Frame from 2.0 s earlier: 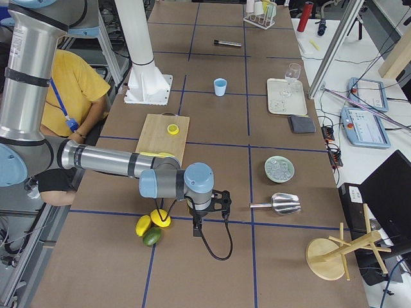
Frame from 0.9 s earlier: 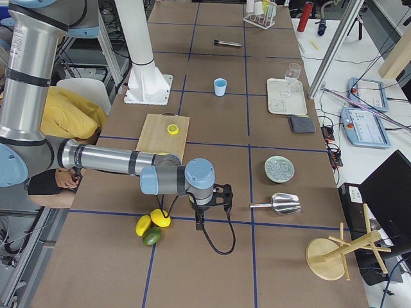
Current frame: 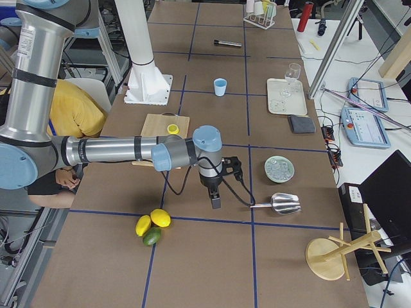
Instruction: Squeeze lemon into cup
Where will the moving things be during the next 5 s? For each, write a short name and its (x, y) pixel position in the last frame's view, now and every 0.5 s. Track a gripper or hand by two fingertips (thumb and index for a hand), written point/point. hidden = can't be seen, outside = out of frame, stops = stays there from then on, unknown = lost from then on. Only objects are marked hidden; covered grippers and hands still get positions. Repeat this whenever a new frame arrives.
hand on the left: (75, 182)/(76, 187) outside outside (69, 178)/(68, 183) (69, 179)/(67, 184) (68, 180)/(66, 186) (67, 178)/(66, 185) (66, 178)/(65, 184) (67, 166)/(67, 172) (70, 145)/(71, 150) (73, 124)/(75, 128)
hand on the right: (73, 171)/(75, 178) outside outside outside outside (70, 178)/(71, 184) (69, 178)/(71, 184) outside outside outside (69, 123)/(66, 130)
robot's right gripper: (212, 187)/(217, 206) (227, 152)/(233, 170) (220, 123)/(227, 138) (205, 107)/(209, 121) (191, 109)/(193, 121) (183, 114)/(184, 126) (178, 119)/(178, 131) (175, 123)/(176, 135) stops

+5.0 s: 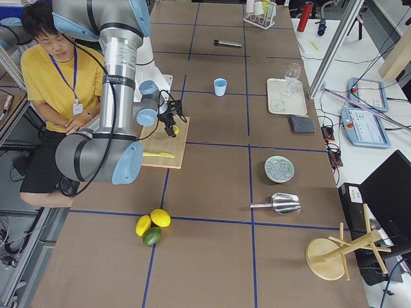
yellow lemon half: (174, 130) (174, 129) (175, 128) (176, 120) (183, 101) (195, 82) (211, 67) (215, 71) (219, 75) (221, 78) (221, 81)
hand on the left: (73, 124)/(75, 128) (76, 125)/(78, 130) (80, 126)/(81, 131) (79, 126)/(80, 131) (84, 129)/(84, 134) (84, 131)/(84, 136) (76, 132)/(76, 138) (78, 132)/(79, 137) (80, 133)/(81, 137) (82, 133)/(83, 137) (83, 134)/(84, 139)
hand on the right: (69, 123)/(66, 130) (76, 124)/(72, 131) (82, 125)/(78, 132) (79, 123)/(74, 129) (84, 129)/(79, 136) (88, 134)/(84, 141) (89, 136)/(85, 143) (87, 134)/(84, 140) (85, 133)/(83, 138) stops
robot's right gripper: (174, 125)/(175, 137) (174, 125)/(175, 136) (176, 125)/(176, 134) (177, 118)/(177, 126) (183, 102)/(183, 109) (195, 76)/(194, 83) (213, 66)/(213, 72) (225, 69)/(224, 75) (225, 74)/(224, 80) (223, 77)/(223, 82) (222, 76)/(222, 83)

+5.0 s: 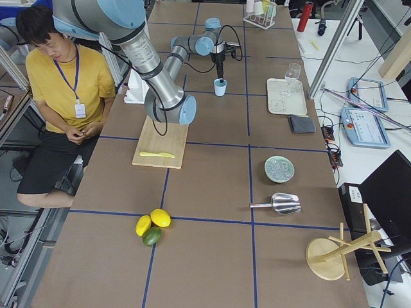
hand on the left: (83, 134)/(84, 139) (83, 136)/(84, 140) (82, 137)/(84, 142) outside outside outside outside (65, 114)/(64, 119) (78, 133)/(77, 138) stops
hand on the right: (83, 132)/(83, 137) (83, 132)/(83, 138) (82, 133)/(83, 139) (79, 111)/(78, 115) (75, 81)/(72, 79) (73, 73)/(69, 70) (74, 96)/(72, 97) (76, 118)/(75, 122) (83, 133)/(81, 137) stops
robot's left gripper: outside outside outside (221, 2)/(218, 7) (228, 5)/(224, 10) (236, 4)/(231, 9) (248, 2)/(240, 8) (247, 14)/(241, 18) (243, 27)/(239, 32) (239, 37)/(236, 42) (237, 43)/(235, 47)
robot's right gripper: (222, 76)/(222, 83) (221, 73)/(222, 82) (229, 80)/(231, 89) (232, 107)/(238, 119) (225, 152)/(229, 168) (215, 177)/(219, 198) (210, 182)/(213, 203) stops

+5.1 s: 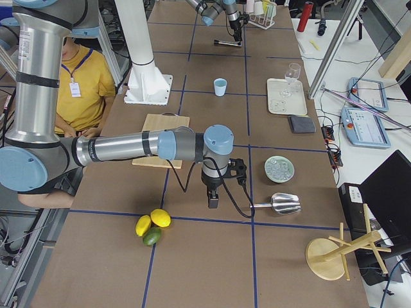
metal muddler with black tip: (228, 44) (228, 44) (228, 44) (228, 43) (231, 42) (233, 40) (235, 39) (237, 39) (237, 40) (232, 49) (227, 64)
robot's left gripper: (237, 44)/(235, 48) (236, 45)/(235, 49) (235, 46)/(234, 49) (235, 47)/(234, 50) (235, 48)/(234, 49) (239, 46)/(238, 48) (243, 40)/(241, 41) (246, 32)/(243, 32) (242, 34)/(237, 34) (235, 43)/(231, 44) (231, 56)/(226, 57)

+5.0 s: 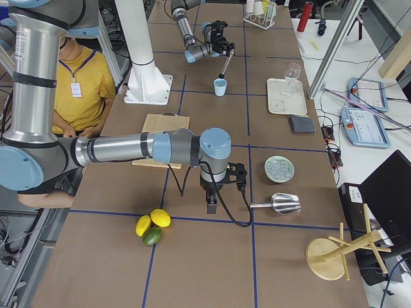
metal muddler with black tip: (227, 64) (224, 72) (223, 74) (224, 73) (228, 69) (232, 65) (232, 56) (231, 48) (231, 42) (229, 43) (228, 44)
robot's left gripper: (231, 56)/(226, 57) (229, 65)/(225, 66) (227, 70)/(223, 71) (229, 64)/(225, 65) (234, 56)/(230, 57) (241, 65)/(238, 67) (245, 65)/(242, 68) (244, 52)/(242, 55) (238, 45)/(237, 48) (236, 47)/(235, 49) (235, 47)/(235, 51)

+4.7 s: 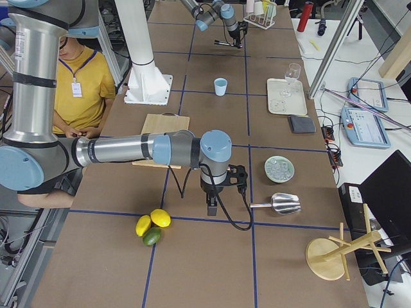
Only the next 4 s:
robot's left gripper: (235, 47)/(235, 50) (236, 46)/(235, 52) (240, 34)/(237, 43) (244, 4)/(239, 12) outside outside stops

